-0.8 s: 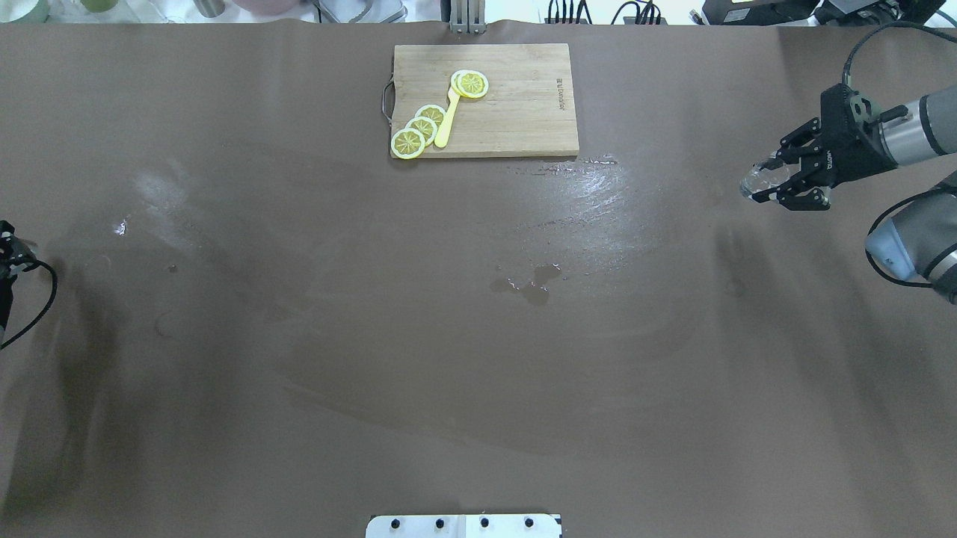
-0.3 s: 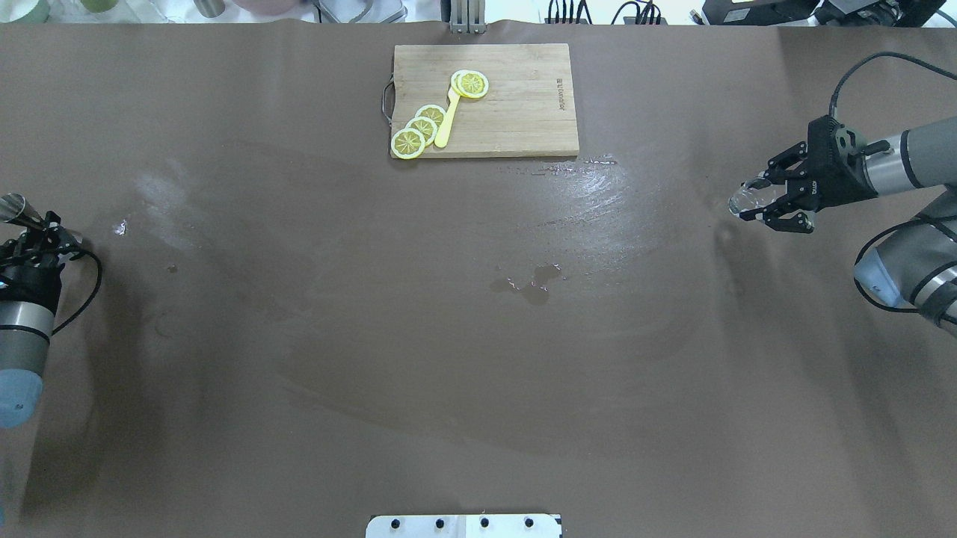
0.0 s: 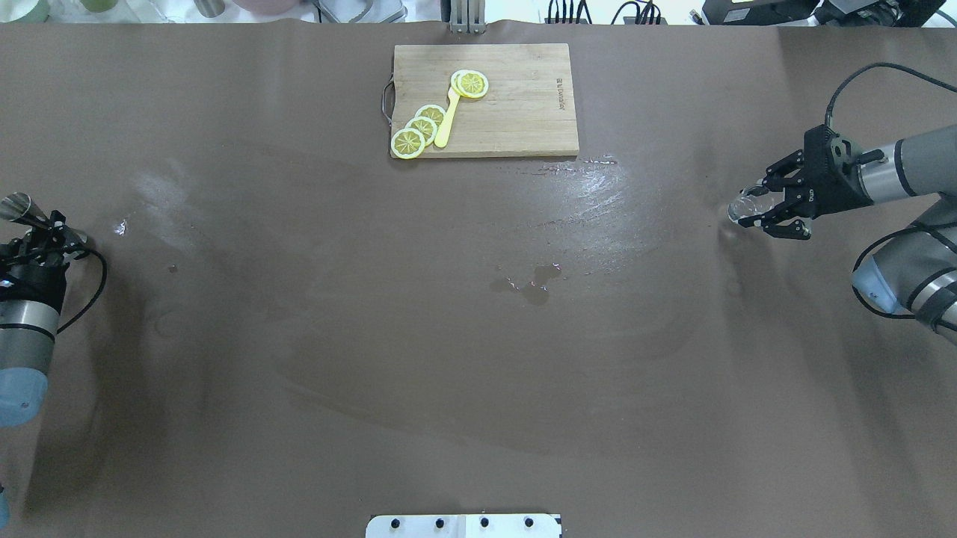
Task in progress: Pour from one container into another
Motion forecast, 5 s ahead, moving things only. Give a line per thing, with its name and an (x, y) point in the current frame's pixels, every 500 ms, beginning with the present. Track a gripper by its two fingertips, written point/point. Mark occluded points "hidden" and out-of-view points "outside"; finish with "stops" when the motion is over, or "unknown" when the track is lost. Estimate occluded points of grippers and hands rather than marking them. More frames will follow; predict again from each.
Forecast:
robot's left gripper: (40, 220)/(52, 216) (42, 220)/(56, 217) (30, 228)/(73, 216) (45, 249)/(100, 238) (85, 290)/(140, 284) (158, 290)/(216, 295) (192, 224)/(247, 239) (51, 176)/(108, 183) outside outside outside
robot's right gripper: (737, 224)/(738, 199) (737, 229)/(738, 204) (735, 229)/(737, 201) (740, 237)/(742, 190) (742, 236)/(744, 189) (759, 220)/(763, 173) (764, 196)/(773, 151) (817, 114)/(844, 85) (893, 69)/(940, 58) (937, 91)/outside (946, 140)/outside

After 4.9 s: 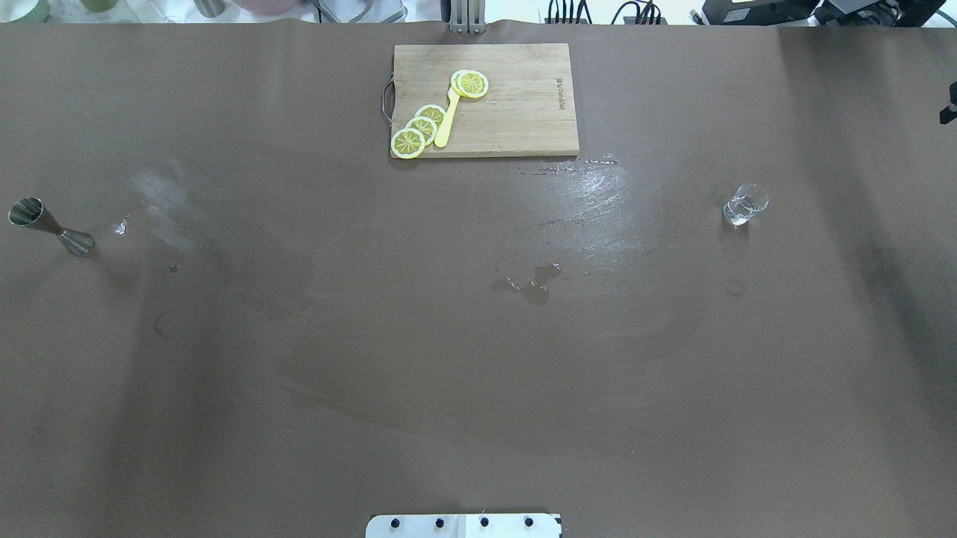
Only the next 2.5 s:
robot's right gripper: (939, 123)/outside outside outside outside stops

